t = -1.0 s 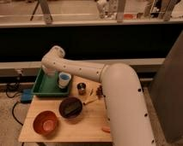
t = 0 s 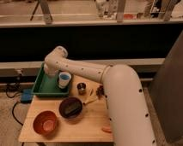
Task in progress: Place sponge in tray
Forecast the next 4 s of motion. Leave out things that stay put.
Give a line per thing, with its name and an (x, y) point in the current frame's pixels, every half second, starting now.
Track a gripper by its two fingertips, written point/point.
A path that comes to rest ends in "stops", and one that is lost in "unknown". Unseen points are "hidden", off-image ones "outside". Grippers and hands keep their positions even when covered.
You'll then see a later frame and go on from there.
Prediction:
robot's right gripper: (47, 75)/(45, 74) (48, 76)/(45, 74) (48, 76)/(45, 75) (48, 76)/(45, 75) (49, 77)/(46, 76) (50, 78)/(46, 76) (51, 78)/(45, 76) (51, 79)/(46, 76) (55, 80)/(43, 75)

